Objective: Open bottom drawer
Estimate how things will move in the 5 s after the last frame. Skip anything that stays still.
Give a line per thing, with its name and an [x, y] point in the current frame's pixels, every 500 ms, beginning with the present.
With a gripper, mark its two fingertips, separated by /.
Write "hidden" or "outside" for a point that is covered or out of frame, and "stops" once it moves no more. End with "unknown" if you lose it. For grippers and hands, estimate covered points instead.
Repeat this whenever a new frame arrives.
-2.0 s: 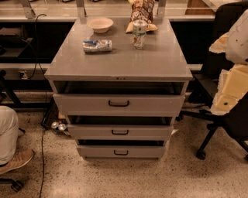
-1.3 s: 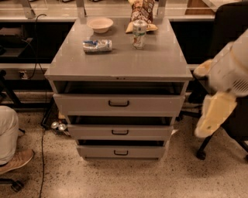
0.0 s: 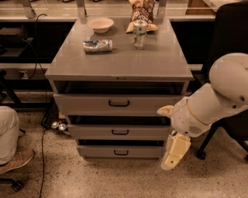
white gripper with yellow fingers: [158, 112]/[165, 168] [140, 124]/[146, 174] [127, 129]/[131, 174] [115, 131]/[117, 169] [111, 132]/[113, 169] [118, 141]/[118, 176] [123, 150]/[122, 184] [126, 155]/[126, 186] [125, 154]/[126, 185] [129, 147]/[129, 178] [132, 145]/[132, 175]

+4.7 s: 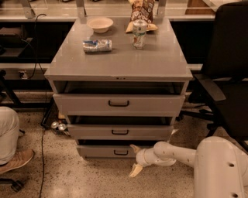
grey drawer with black handle: [121, 144] [121, 144] [121, 144] [121, 144] [121, 144] [121, 147] [121, 150] [121, 152] [121, 154] [120, 155] [120, 157]
white gripper with yellow fingers: [131, 145]/[131, 176] [133, 144]/[132, 174] [134, 143]/[134, 172] [136, 142]/[135, 169] [137, 142]/[137, 166] [137, 147]/[137, 165] [137, 153]/[138, 164] [138, 157]/[138, 164] [138, 159]/[138, 167] [138, 162]/[139, 169] [139, 165]/[140, 171]

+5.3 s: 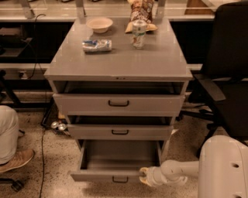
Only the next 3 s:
grey drawer with black handle: [120, 160] [120, 163] [120, 165] [119, 167] stops
white gripper with yellow fingers: [140, 171]/[140, 178] [141, 174]/[139, 185] [141, 177]/[139, 188] [141, 180]/[139, 188] [140, 180]/[139, 189] [142, 177]/[141, 194] [147, 169]/[146, 196]

